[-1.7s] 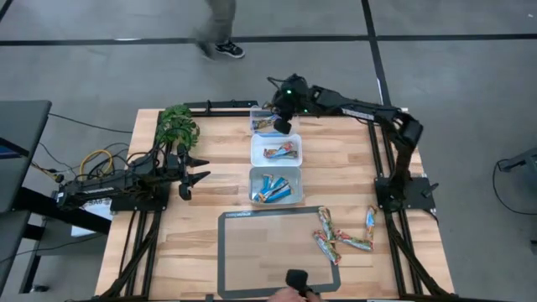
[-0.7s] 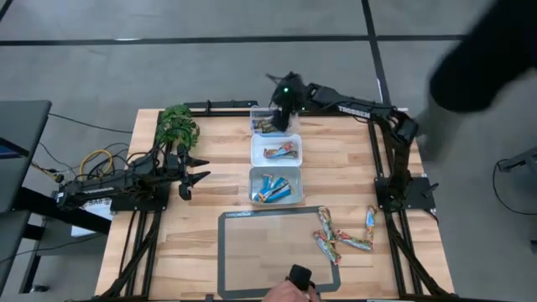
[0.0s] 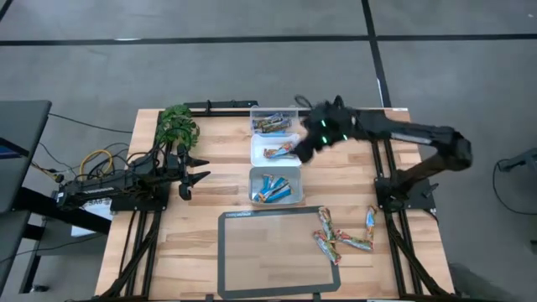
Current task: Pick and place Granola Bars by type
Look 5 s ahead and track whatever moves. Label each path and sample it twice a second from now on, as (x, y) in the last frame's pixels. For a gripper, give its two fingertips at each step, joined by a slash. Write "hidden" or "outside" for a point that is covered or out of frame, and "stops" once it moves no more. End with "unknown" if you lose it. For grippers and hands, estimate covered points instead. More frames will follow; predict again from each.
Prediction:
light blue granola bar: (326, 224) (326, 224) (326, 224) (326, 224) (327, 225) (310, 210) (292, 196) (279, 184) (275, 179) (278, 178) (279, 177)
robot's right gripper: (290, 152)/(296, 147) (319, 209)/(326, 205) (321, 219)/(329, 215) (320, 229)/(329, 224) (325, 226)/(328, 224) (317, 227)/(317, 227) (292, 203)/(292, 203) (282, 177)/(282, 177) (277, 183)/(277, 183) (278, 180)/(278, 177) (277, 183)/(280, 174)

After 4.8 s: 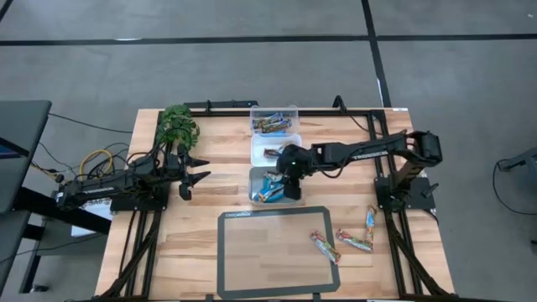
blue and red granola bar: (326, 247) (326, 247) (326, 247) (325, 248) (325, 248) (322, 248) (306, 244) (290, 232) (276, 204) (269, 149) (280, 122)
robot's right gripper: (278, 183)/(279, 175) (285, 204)/(287, 198) (315, 246)/(320, 238) (324, 241)/(330, 233) (322, 249)/(328, 240) (319, 250)/(324, 243) (317, 247)/(319, 245) (278, 231)/(278, 229) (271, 203)/(271, 201) (267, 147)/(267, 146) (278, 121)/(279, 120)

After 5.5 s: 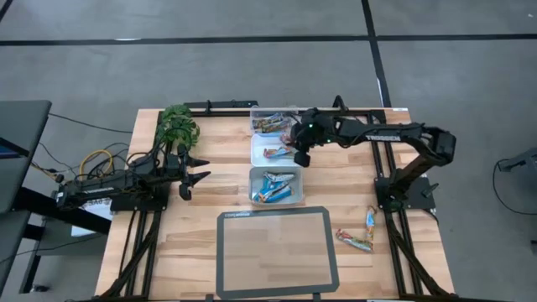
blue and red granola bar: (290, 141) (281, 151) stops
blue and red granola bar: (354, 241) (354, 241) (354, 241) (354, 241) (354, 241) (354, 241) (345, 239) (320, 232) (298, 180) (282, 151) (277, 156)
robot's right gripper: (286, 144)/(287, 141) (283, 150)/(285, 143) (287, 163)/(290, 156) (324, 225)/(326, 217) (348, 249)/(352, 238) (351, 248)/(354, 236) (347, 242)/(348, 238) (315, 236)/(316, 234) (280, 184)/(280, 183) (283, 138)/(284, 136) (278, 145)/(278, 141)

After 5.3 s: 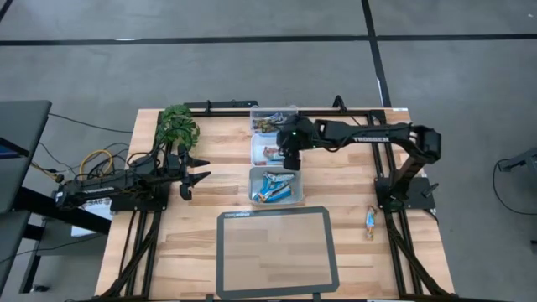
light blue granola bar: (370, 223) (370, 223) (370, 223) (370, 223) (370, 223) (370, 223) (354, 217) (323, 198) (289, 174) (278, 174) (280, 182)
robot's right gripper: (278, 149)/(279, 140) (282, 158)/(287, 152) (328, 222)/(332, 215) (358, 220)/(369, 213) (366, 228)/(378, 224) (363, 229)/(374, 226) (360, 227)/(363, 226) (313, 209)/(315, 209) (287, 182)/(288, 181) (282, 181)/(282, 179) (285, 185)/(284, 175)

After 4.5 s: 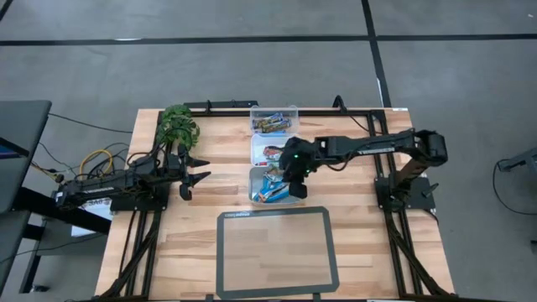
robot's right gripper: (282, 181)/(282, 179) (285, 185)/(284, 175) (311, 187)/(309, 175) (330, 194)/(325, 181) (340, 196)/(334, 183) (338, 181)/(336, 169) stops

